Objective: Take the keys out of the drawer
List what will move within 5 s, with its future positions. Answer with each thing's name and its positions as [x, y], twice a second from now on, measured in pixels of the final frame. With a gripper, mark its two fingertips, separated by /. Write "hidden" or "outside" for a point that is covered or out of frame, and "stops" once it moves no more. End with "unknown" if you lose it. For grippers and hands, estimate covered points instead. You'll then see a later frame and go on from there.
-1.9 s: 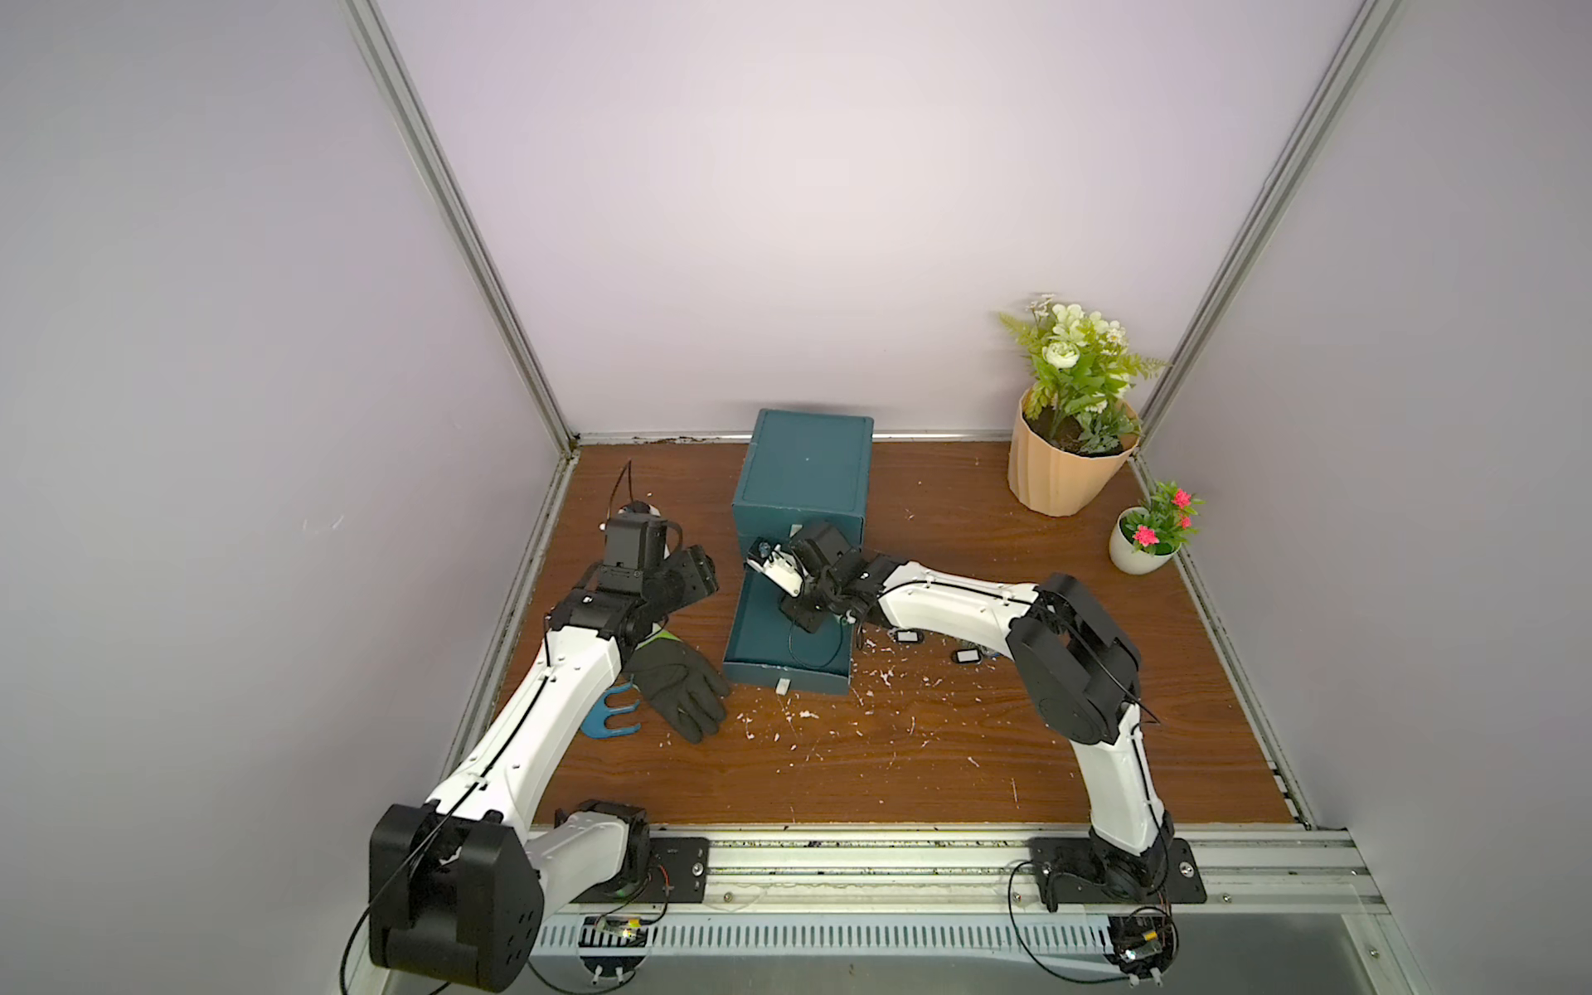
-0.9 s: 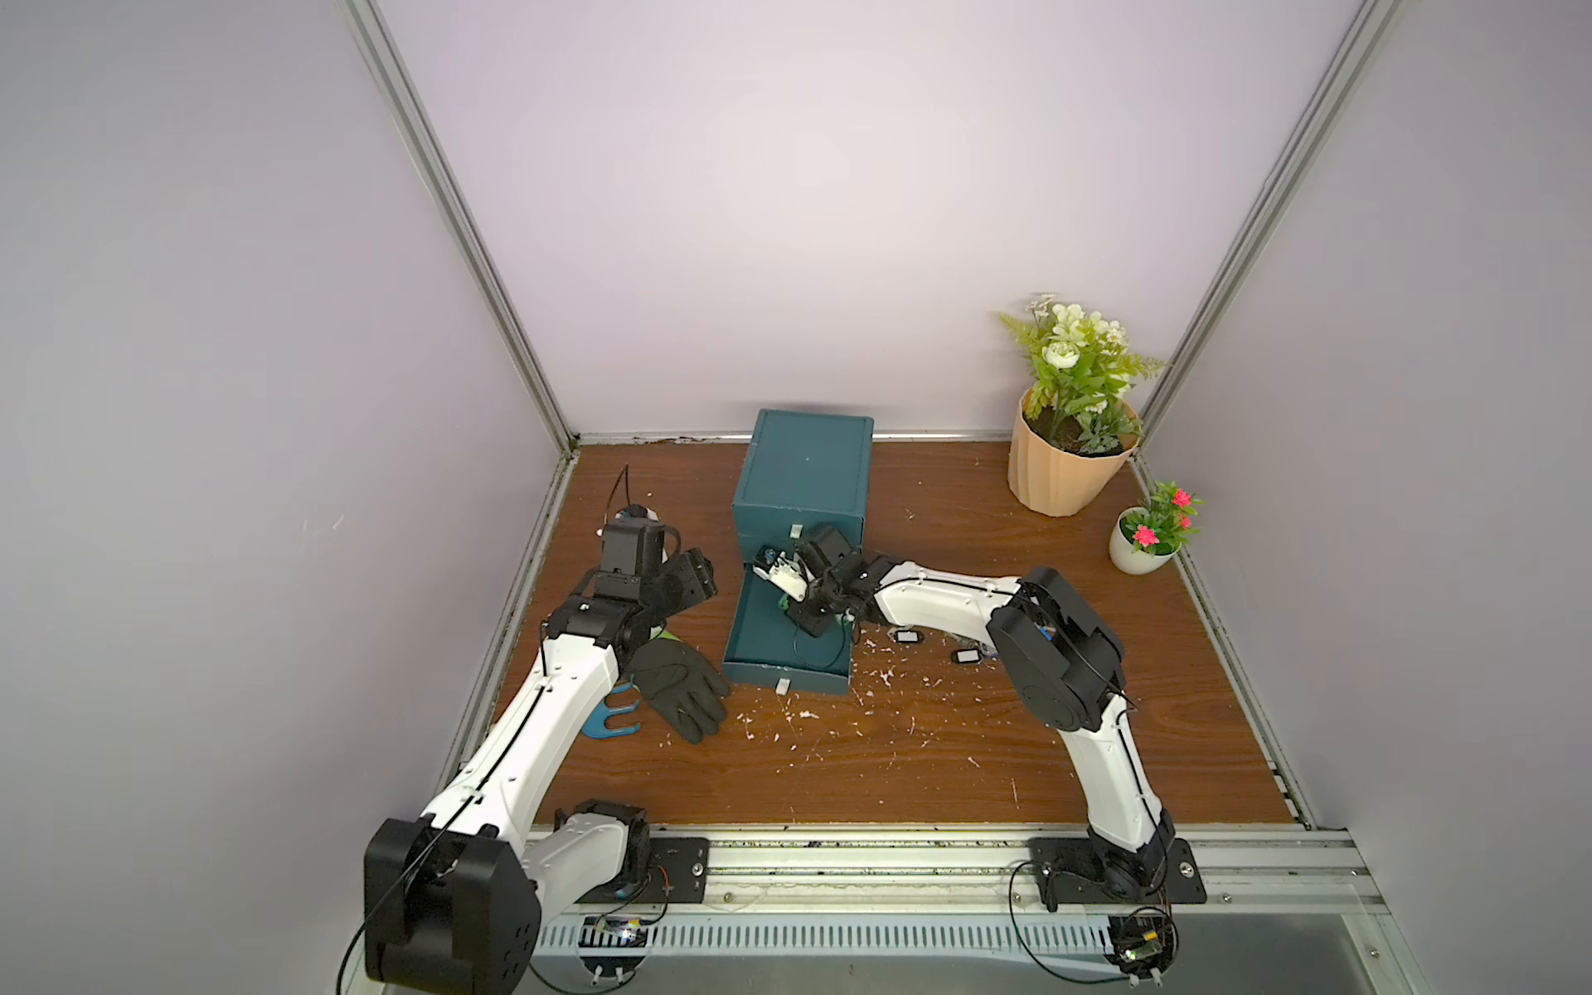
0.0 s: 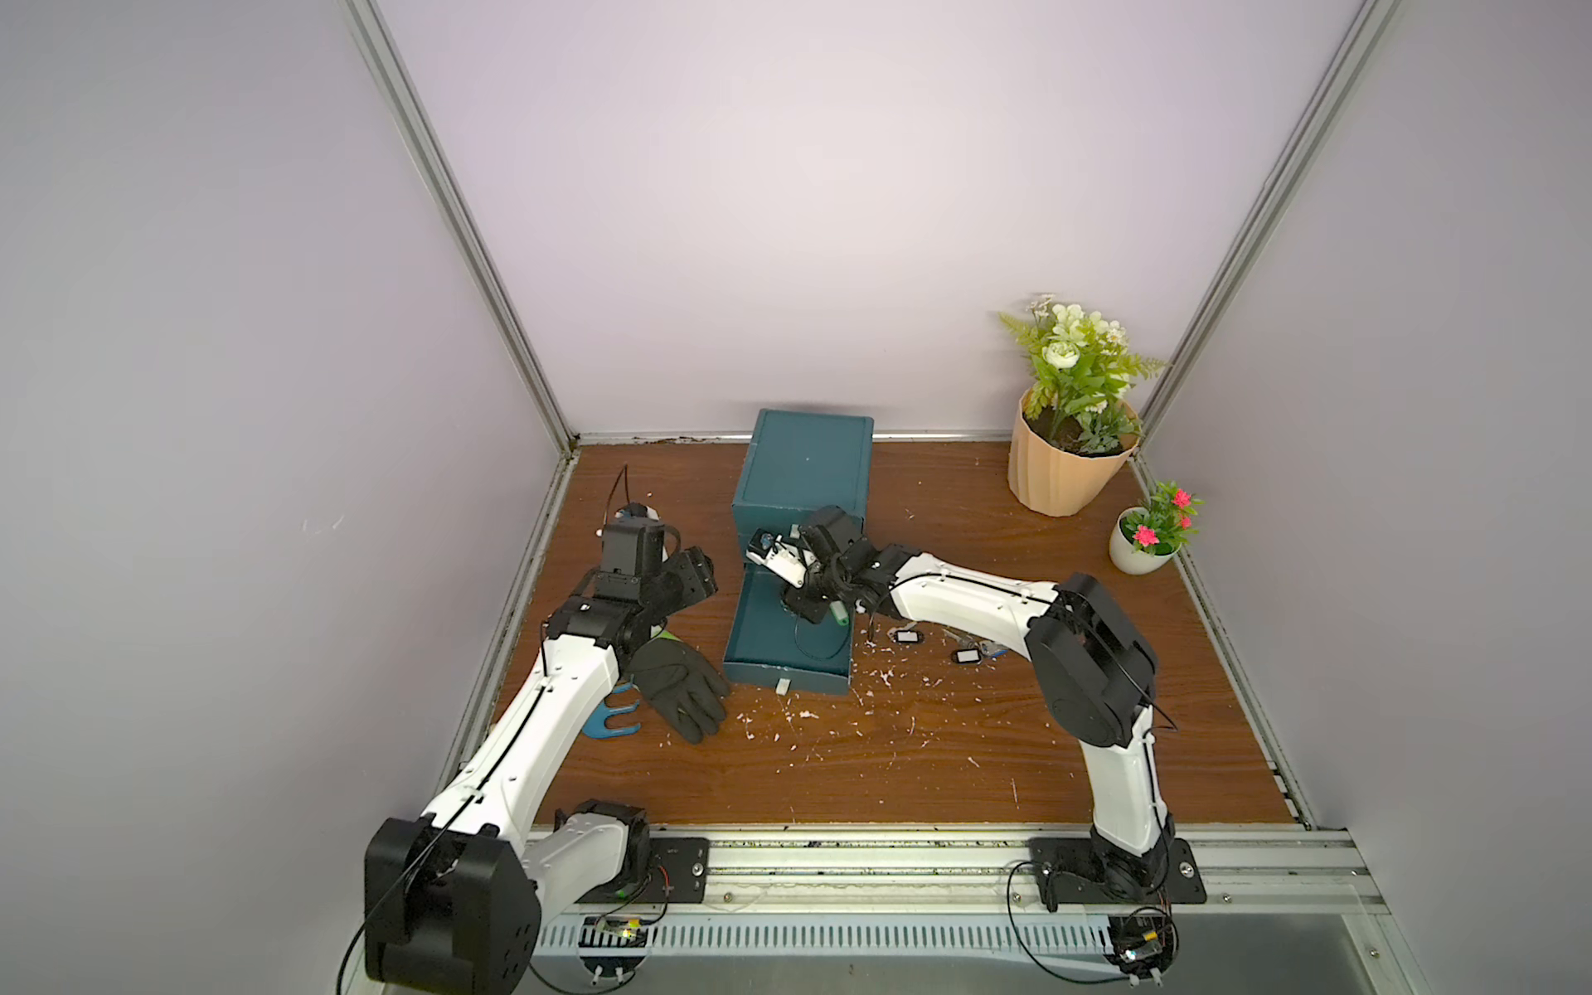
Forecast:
key with bright green tag: hidden hidden hidden [786, 599] hidden [844, 547] [929, 547] [975, 584] [953, 577] hidden hidden
robot's left gripper: [671, 580]/[709, 562] [673, 580]/[710, 562] [673, 580]/[710, 562] [676, 578]/[713, 561] [676, 550]/[711, 534] [717, 492]/[756, 488] [790, 471]/[829, 482] [837, 480]/[874, 503] [815, 490]/[852, 508] [708, 489]/[750, 490] [692, 536]/[740, 535]
robot's right gripper: [778, 591]/[787, 574] [769, 603]/[779, 585] [778, 607]/[783, 598] [783, 605]/[783, 605] [785, 563]/[785, 563] [845, 530]/[845, 529] [936, 530]/[936, 530] [971, 565]/[978, 565] [940, 536]/[959, 533] [860, 565]/[874, 552] [815, 593]/[825, 575]

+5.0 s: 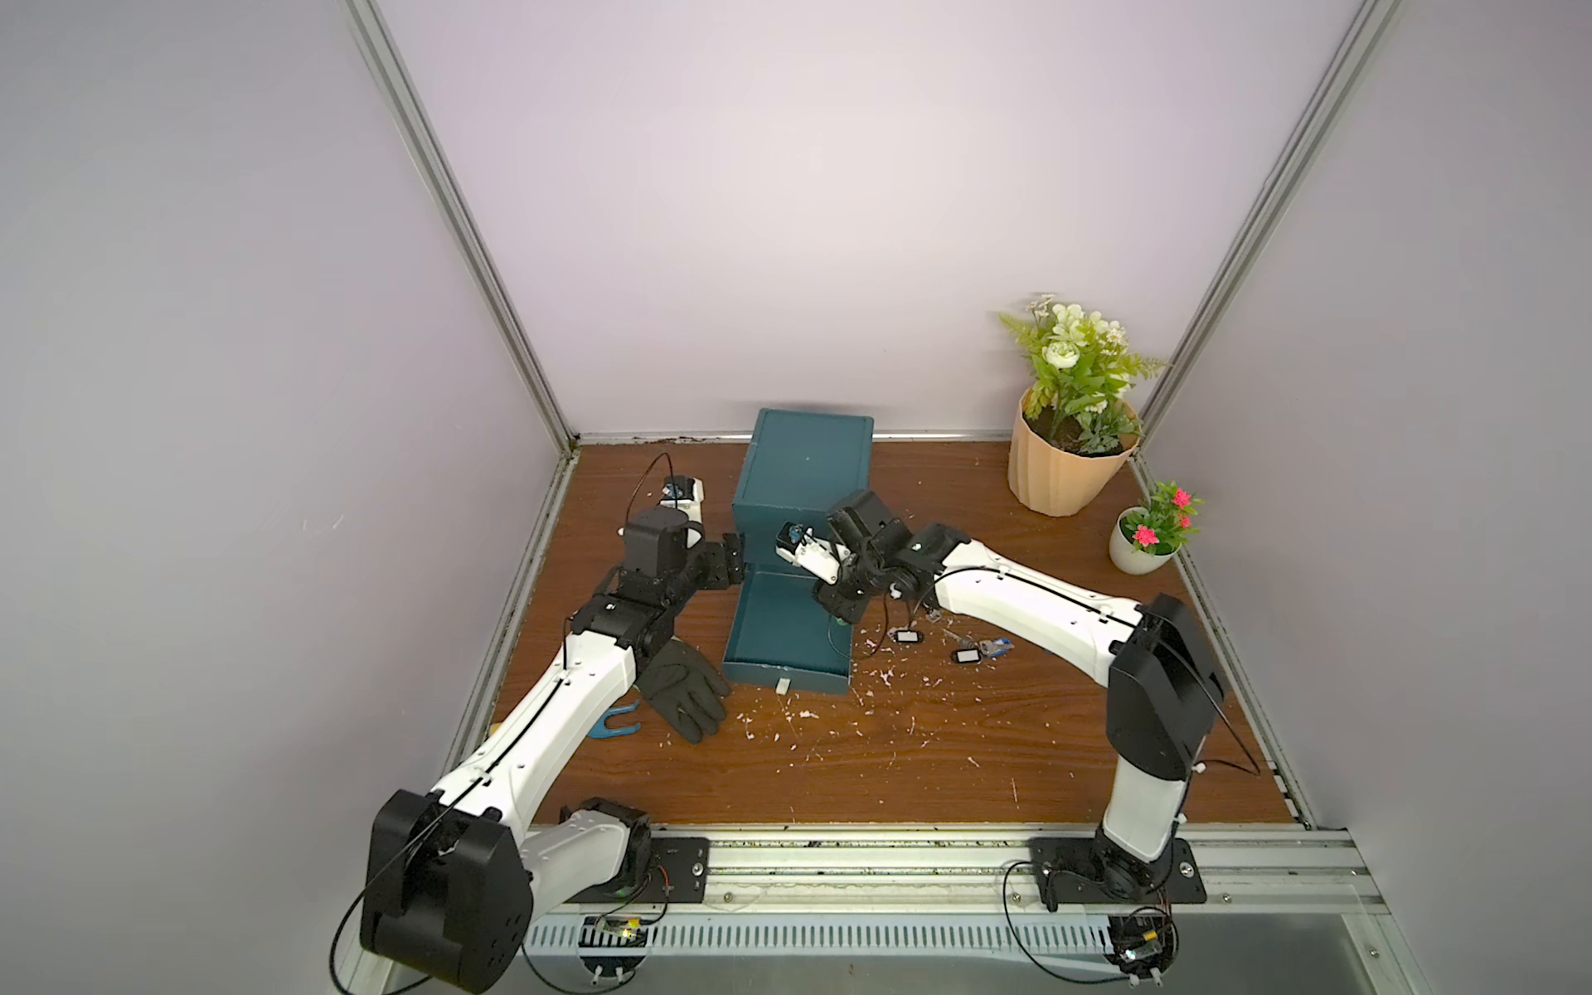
robot's left gripper: [692, 536]/[740, 535] [675, 537]/[725, 533] [656, 536]/[708, 530] [632, 539]/[686, 528] stops
robot's right gripper: [815, 593]/[825, 575] [830, 585]/[830, 584] [835, 593]/[835, 593] [830, 599]/[831, 598] [805, 606]/[806, 605] [819, 599]/[820, 597] [834, 601]/[835, 599] [836, 585]/[837, 583] [838, 600]/[839, 599] [816, 604]/[817, 602] [837, 602]/[840, 598]

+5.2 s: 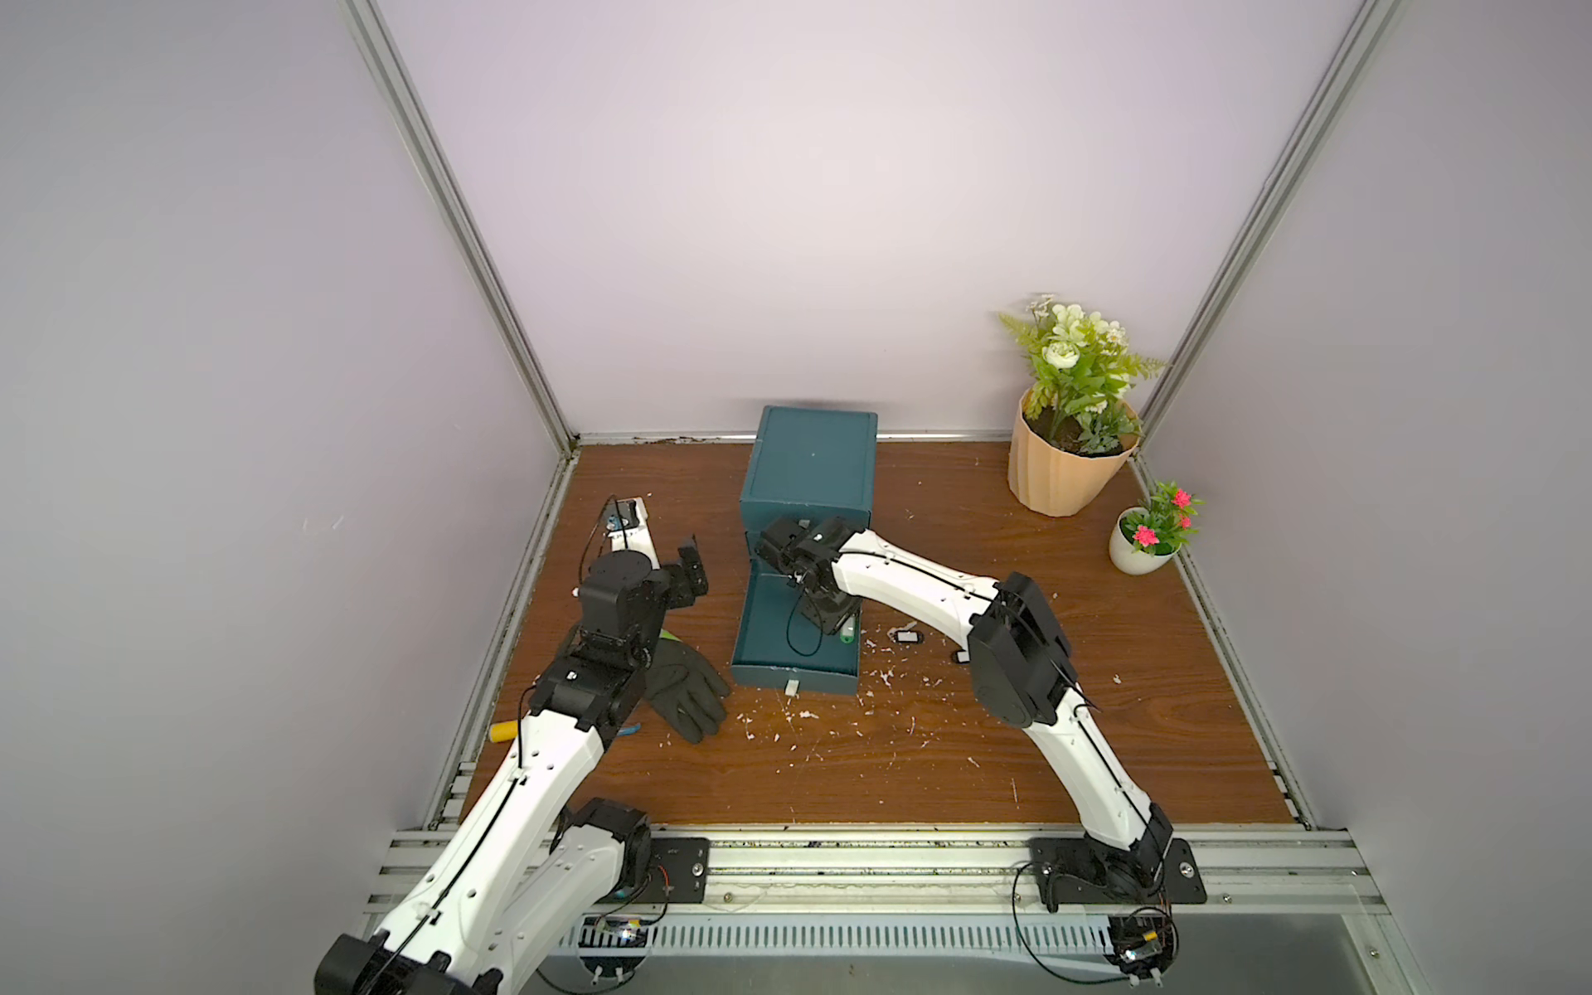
robot's right gripper: [844, 601]/[844, 600] [841, 602]/[841, 601] [854, 622]/[854, 622] [854, 626]/[854, 626] [826, 611]/[826, 611] [815, 597]/[823, 592] [828, 615]/[832, 613] [795, 620]/[798, 617] [801, 618]/[811, 609] stops

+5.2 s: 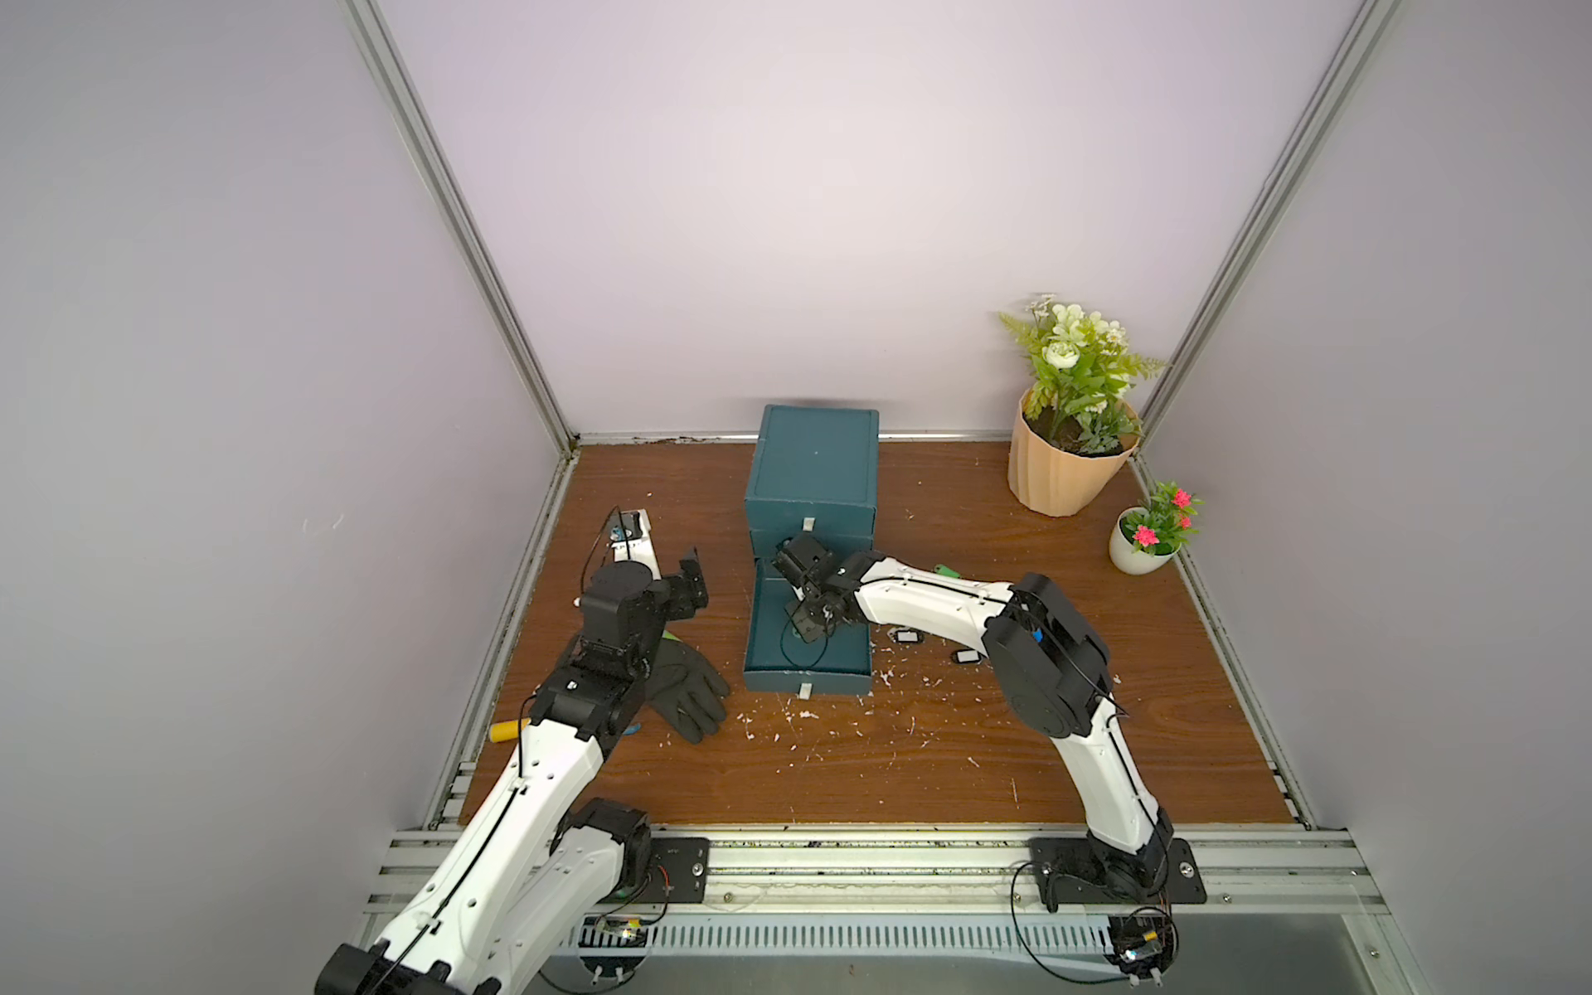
teal drawer: [808, 629] [808, 629] [808, 629] [808, 629] [808, 629] [808, 629] [808, 628] [808, 616] [809, 581] [811, 548] [811, 539]
robot's left gripper: [634, 557]/[691, 548] [634, 548]/[691, 539] [652, 543]/[706, 539] [703, 561]/[741, 571] [744, 626]/[758, 629] [795, 668]/[795, 668] [798, 682]/[798, 682] [798, 660]/[798, 660] [797, 614]/[797, 614] [806, 578]/[808, 577] [806, 566]/[810, 564]
robot's right gripper: [812, 611]/[817, 607] [814, 594]/[819, 590] [833, 574]/[839, 571] [930, 577]/[941, 575] [880, 456]/[895, 456] [848, 432]/[858, 433] [841, 433]/[851, 434] [839, 434]/[847, 435] stops

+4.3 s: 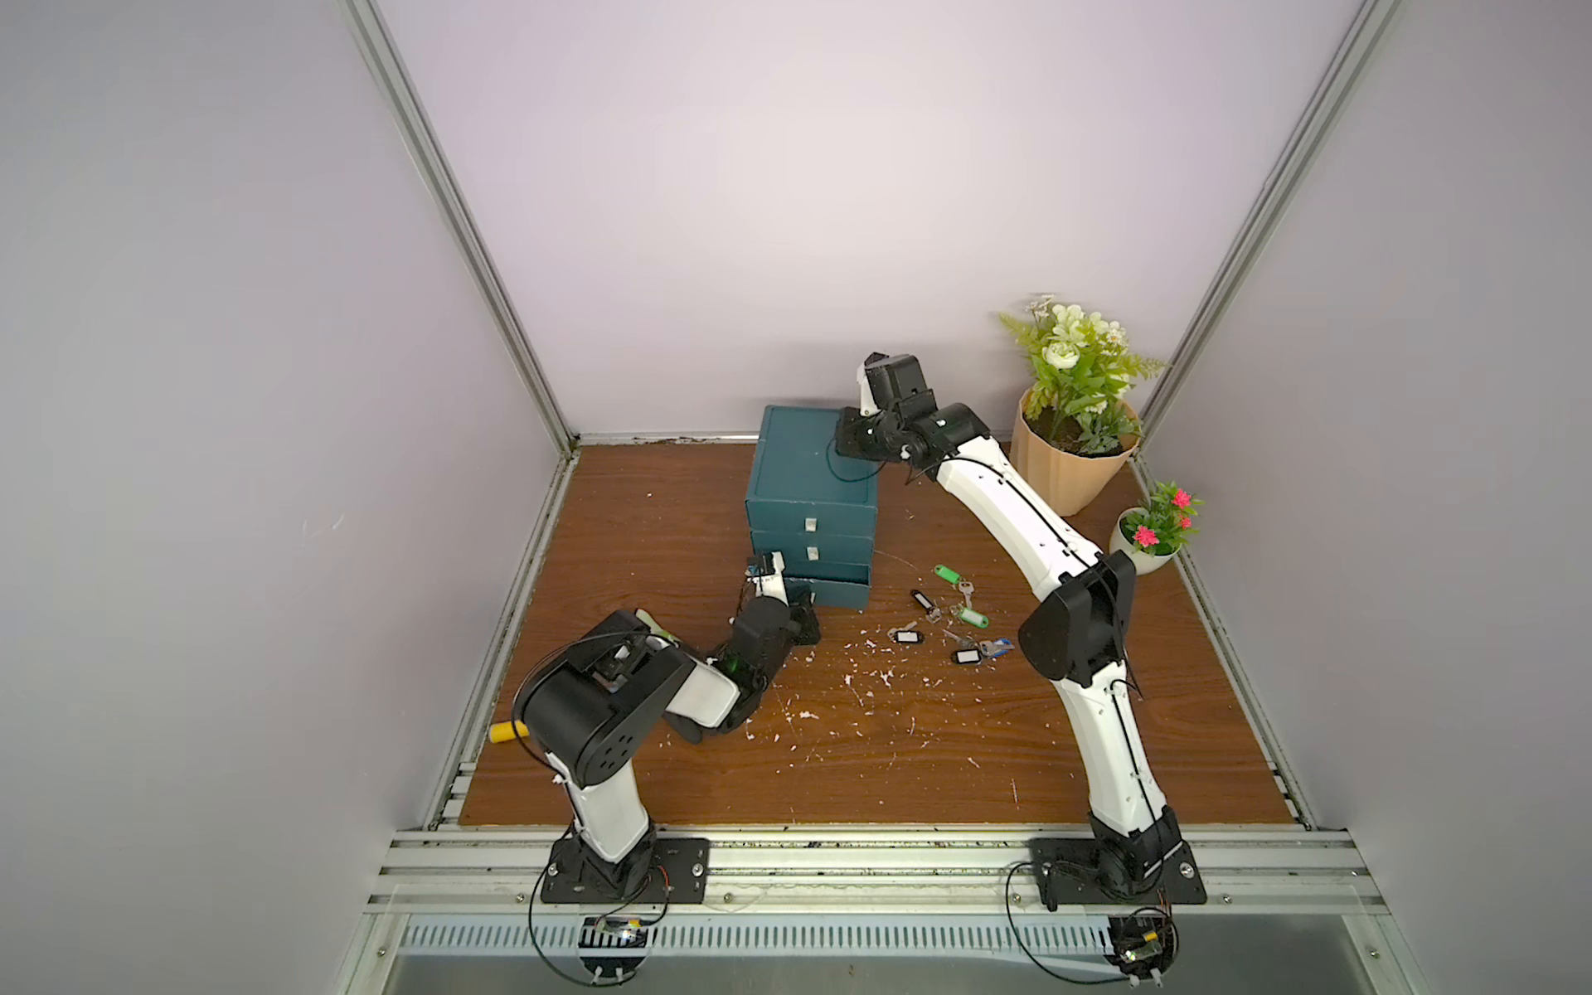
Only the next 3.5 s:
robot's left gripper: [807, 588]/[807, 588] [804, 570]/[807, 569] [801, 571]/[806, 570] [716, 505]/[747, 499] [641, 547]/[675, 543] [634, 581]/[670, 579] [622, 574]/[681, 571] [623, 574]/[682, 572]
robot's right gripper: [835, 436]/[843, 437] [833, 436]/[841, 438] [831, 433]/[838, 435] [850, 422]/[861, 423] [1066, 490]/[1080, 493] [1053, 583]/[1064, 585] [1029, 593]/[1074, 592] [1033, 581]/[1093, 583]

